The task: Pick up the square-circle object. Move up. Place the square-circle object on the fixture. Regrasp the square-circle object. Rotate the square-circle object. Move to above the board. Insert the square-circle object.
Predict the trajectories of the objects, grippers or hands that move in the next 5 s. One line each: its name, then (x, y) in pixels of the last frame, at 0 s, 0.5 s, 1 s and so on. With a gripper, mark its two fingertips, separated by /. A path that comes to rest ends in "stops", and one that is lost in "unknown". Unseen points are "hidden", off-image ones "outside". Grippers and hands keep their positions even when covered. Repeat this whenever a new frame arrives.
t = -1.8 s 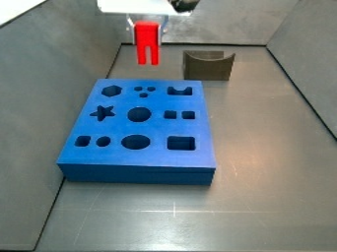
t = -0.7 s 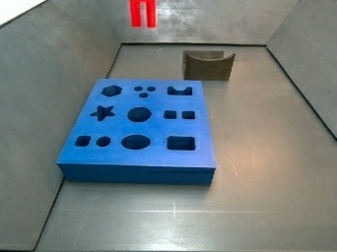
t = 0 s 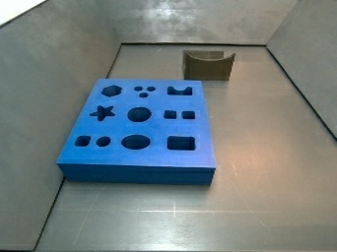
red two-pronged square-circle peg: hidden hidden hidden hidden hidden (143, 0) (126, 0) (109, 25) (93, 48) (83, 64) (72, 81)
gripper: outside outside outside outside outside outside (144, 4)/(113, 2) (128, 31)/(97, 29) (112, 55)/(82, 54) (95, 75)/(64, 74) (87, 87)/(55, 88)

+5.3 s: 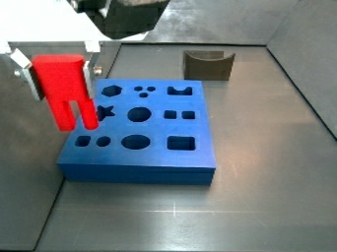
red two-pronged square-circle peg: (66, 90) (66, 96) (66, 100) (67, 103) (70, 105) (74, 106) (74, 107) (76, 108) (76, 108) (75, 109) (81, 107)
gripper: (86, 96)/(55, 97) (85, 99)/(54, 101) (86, 103)/(56, 105) (85, 106)/(56, 108) (90, 108)/(61, 111) (93, 108)/(64, 111) (93, 109)/(65, 112) (94, 108)/(67, 112) (93, 109)/(67, 112) (92, 111)/(65, 114) (99, 109)/(71, 113)

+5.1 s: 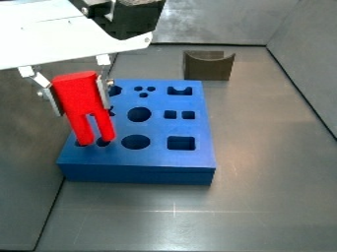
red two-pronged square-circle peg: (83, 107) (82, 107) (80, 108) (78, 109) (78, 110) (76, 110) (73, 113) (72, 114) (76, 111) (81, 110) (85, 109)
gripper: (101, 107)/(74, 112) (100, 108)/(73, 112) (98, 109)/(71, 113) (96, 110)/(70, 114) (95, 111)/(69, 115) (93, 112)/(67, 115) (90, 114)/(65, 116) (88, 116)/(62, 118) (89, 115)/(64, 117) (102, 109)/(76, 113) (101, 110)/(76, 113)

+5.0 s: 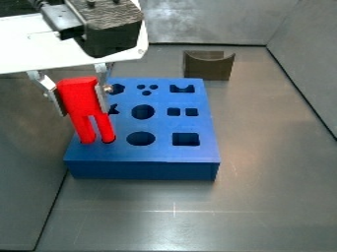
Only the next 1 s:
red two-pronged square-circle peg: (85, 109) (89, 107) (97, 99)
blue board with shaped holes: (145, 127) (148, 126) (153, 120)
gripper: (101, 110)/(76, 113) (103, 109)/(80, 110) (111, 102)/(88, 105)

